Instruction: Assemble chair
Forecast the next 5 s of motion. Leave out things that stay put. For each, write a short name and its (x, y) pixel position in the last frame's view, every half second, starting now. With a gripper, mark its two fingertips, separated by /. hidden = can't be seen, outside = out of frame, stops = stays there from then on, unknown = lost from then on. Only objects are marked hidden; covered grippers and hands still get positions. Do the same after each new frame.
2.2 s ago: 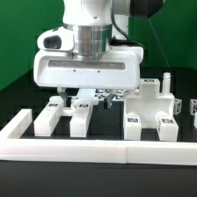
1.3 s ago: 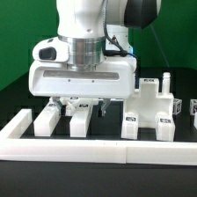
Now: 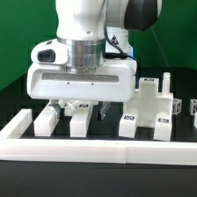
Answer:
white chair back with legs: (67, 114) (67, 114) (67, 114) (66, 114) (66, 102) (69, 87) (73, 81) (85, 74) (101, 66) (120, 63) (137, 64)
gripper: (63, 117)/(95, 119) (63, 123)/(94, 124) (65, 124)/(93, 126) (72, 125)/(86, 125) (73, 123)/(87, 123) (76, 97)/(90, 98) (79, 92)/(94, 92) (89, 83)/(103, 84) (117, 70)/(132, 71) (124, 70)/(139, 71) (146, 70)/(162, 71)

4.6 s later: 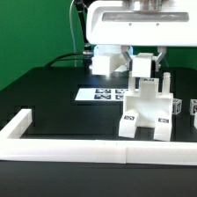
white chair back with legs: (125, 63) (138, 64) (142, 64) (146, 64) (151, 65) (151, 65) (150, 65) (151, 65) (150, 69) (148, 76) (147, 83)
gripper: (129, 70)/(145, 70) (146, 70)/(162, 71) (155, 70)/(171, 70) (159, 71)/(175, 72) (161, 71)/(177, 72) (161, 71)/(177, 72) (160, 71)/(176, 71) (161, 71)/(177, 72) (160, 76)/(176, 76) (158, 84)/(174, 85) (156, 94)/(171, 95)

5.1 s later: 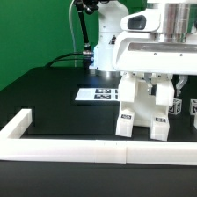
gripper: (156, 95)/(171, 96) (155, 95)/(171, 96) (146, 94)/(180, 96) (145, 85)/(180, 87) (154, 65)/(189, 66) (168, 59)/outside (187, 63)/outside (195, 77)/outside outside outside (195, 98)/outside

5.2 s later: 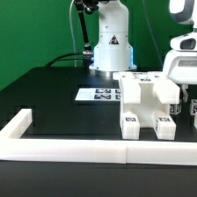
white tagged cube nut: (195, 107) (195, 107) (195, 107) hidden hidden hidden (189, 61) (188, 61) (169, 58) (168, 59) (167, 63)
gripper: (193, 101)/outside (189, 104)/outside (190, 108)/outside (195, 107)/outside outside outside (185, 63)/outside (181, 62)/(195, 61) (163, 59)/(177, 58) (160, 60)/(174, 60) (158, 64)/(172, 64)

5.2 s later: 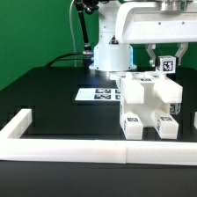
white tagged cube nut: (166, 65) (165, 65) (164, 65) (164, 65) (165, 65) (164, 64) (164, 64) (163, 63) (163, 65) (164, 69) (164, 69)
gripper: (158, 66)/(172, 65) (158, 66)/(171, 65) (156, 66)/(170, 65) (157, 66)/(171, 66) (157, 66)/(171, 65) (154, 66)/(168, 66) (154, 66)/(169, 66) (156, 64)/(170, 64) (155, 66)/(169, 65) (156, 69)/(169, 69) (156, 69)/(170, 69)

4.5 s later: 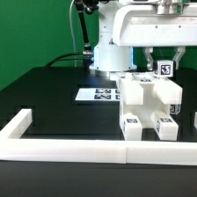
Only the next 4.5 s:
gripper: (156, 69)/(169, 69) (156, 69)/(170, 69) (156, 69)/(170, 69) (156, 69)/(170, 69) (156, 70)/(171, 70) (157, 70)/(170, 70) (158, 70)/(173, 70) (151, 69)/(183, 69) (152, 69)/(185, 69) (153, 69)/(183, 68)

